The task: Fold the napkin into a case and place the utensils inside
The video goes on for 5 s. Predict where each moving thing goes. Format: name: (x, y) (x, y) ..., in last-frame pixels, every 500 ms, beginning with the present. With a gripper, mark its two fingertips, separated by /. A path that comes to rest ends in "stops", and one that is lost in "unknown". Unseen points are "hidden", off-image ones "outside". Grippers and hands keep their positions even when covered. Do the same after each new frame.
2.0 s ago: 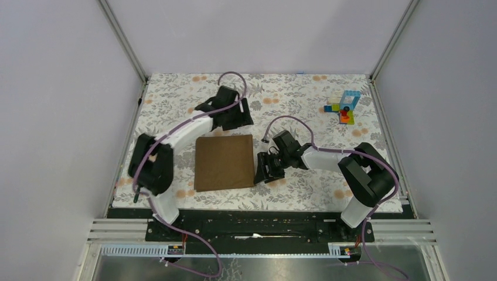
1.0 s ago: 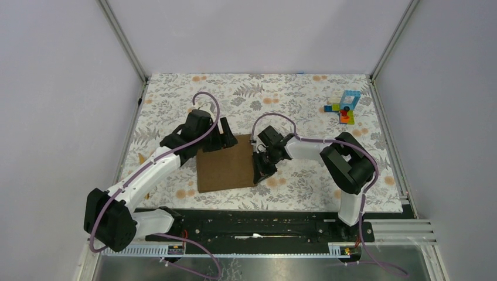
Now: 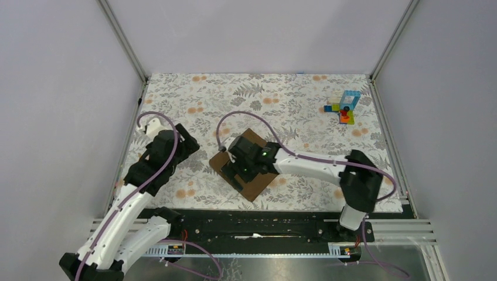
robot's left gripper: (176, 152)/(195, 139) (168, 153)/(186, 139) (170, 154)/(187, 140) (169, 154)/(187, 139) (179, 157)/(197, 143) (207, 176)/(221, 161) (214, 174)/(222, 158) (211, 170)/(220, 156) (212, 163)/(223, 154) (212, 168)/(219, 163) (214, 165)/(218, 162)
robot's right gripper: (235, 186)/(249, 171) (242, 195)/(250, 187) (242, 199)/(250, 190) (246, 193)/(248, 191) (247, 192)/(247, 192) (252, 187)/(252, 187) (253, 183)/(253, 183) stops

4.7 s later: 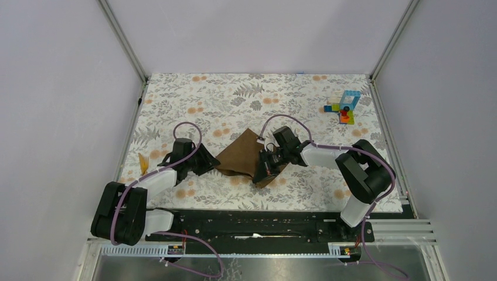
robot's left gripper: (213, 167)/(219, 162) (215, 161)/(217, 159) (220, 153)/(221, 153) (231, 144)/(231, 144) (224, 146)/(225, 146) (217, 147)/(218, 147) (232, 143)/(232, 143) (234, 142)/(234, 142) stops
robot's right gripper: (254, 181)/(254, 181) (254, 181)/(254, 181) (259, 180)/(259, 180) (264, 178)/(264, 178) (259, 180)/(259, 180) (250, 184)/(250, 184) (259, 181)/(259, 181) (260, 180)/(266, 182) (263, 168)/(276, 165) stops

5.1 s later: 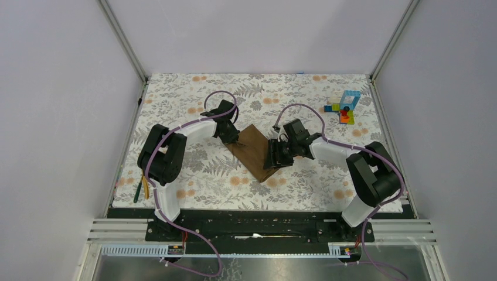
robot's right gripper: (264, 168)/(273, 167) (268, 170)/(268, 170) (268, 170)/(268, 170) (268, 170)/(269, 170) (268, 170)/(269, 170) (268, 170)/(270, 170) (263, 156)/(272, 154) (254, 166)/(255, 167) (256, 171)/(256, 171) (255, 170)/(256, 170) (233, 149)/(236, 150)

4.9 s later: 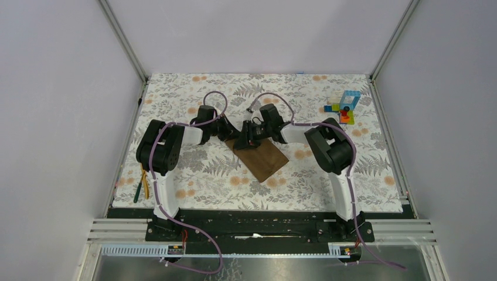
brown napkin: (256, 153) (256, 153) (256, 153) (255, 153) (255, 154) (255, 154) (256, 154) (254, 157) (255, 162) (258, 162) (260, 162)
robot's left gripper: (241, 134)/(241, 134) (241, 134)/(241, 134) (241, 135)/(241, 135) (240, 135)/(241, 134) (235, 125)/(243, 119) (234, 139)/(240, 136) (223, 150)/(229, 147) (221, 149)/(226, 147) (254, 136)/(258, 135) (239, 143)/(254, 143) (251, 190)/(261, 196)
robot's right gripper: (233, 148)/(236, 149) (236, 158)/(240, 160) (246, 174)/(250, 175) (255, 184)/(261, 185) (271, 147)/(286, 149) (280, 150)/(293, 152) (279, 159)/(282, 160) (261, 180)/(273, 181) (260, 171)/(271, 174) (285, 162)/(300, 167) (293, 159)/(308, 165)

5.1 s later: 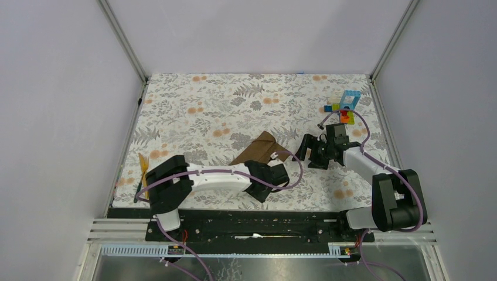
robot's left gripper: (254, 192)/(260, 196) (255, 185)/(264, 191) (257, 183)/(263, 187) (256, 183)/(260, 186) (258, 184)/(258, 184) (258, 183)/(258, 183) (258, 182)/(258, 182) (258, 181)/(258, 181) (258, 183)/(258, 183) (259, 184)/(259, 184) (272, 185)/(272, 185)
robot's right gripper: (292, 159)/(307, 165) (292, 160)/(307, 166) (292, 160)/(306, 166) (291, 161)/(305, 167) (283, 156)/(295, 166) (276, 151)/(284, 163) (272, 154)/(281, 166) (272, 155)/(278, 166) (276, 157)/(280, 164) (280, 158)/(281, 160) (288, 155)/(288, 155)

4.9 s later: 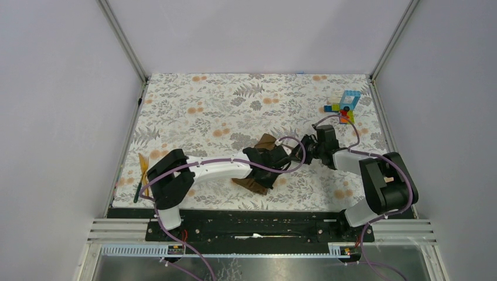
brown napkin: (262, 164) (272, 165) (272, 165) (272, 165) (271, 164) (271, 163) (271, 163) (272, 163) (278, 166) (274, 167) (272, 165)
robot's left gripper: (268, 185)/(268, 185) (286, 187)/(286, 187) (278, 186)/(278, 186) (278, 184)/(289, 191) (273, 182)/(287, 190) (275, 180)/(289, 188) (275, 181)/(282, 186) (278, 184)/(279, 185) (286, 188)/(287, 188) (283, 185)/(283, 185) (274, 182)/(275, 182)
robot's right gripper: (286, 156)/(286, 156) (296, 153)/(296, 153) (289, 152)/(289, 152) (287, 152)/(287, 152) (287, 149)/(287, 149) (287, 149)/(287, 149) (287, 148)/(287, 148) (287, 148)/(287, 148) (294, 152)/(294, 152) (289, 149)/(289, 149) (278, 146)/(278, 146)

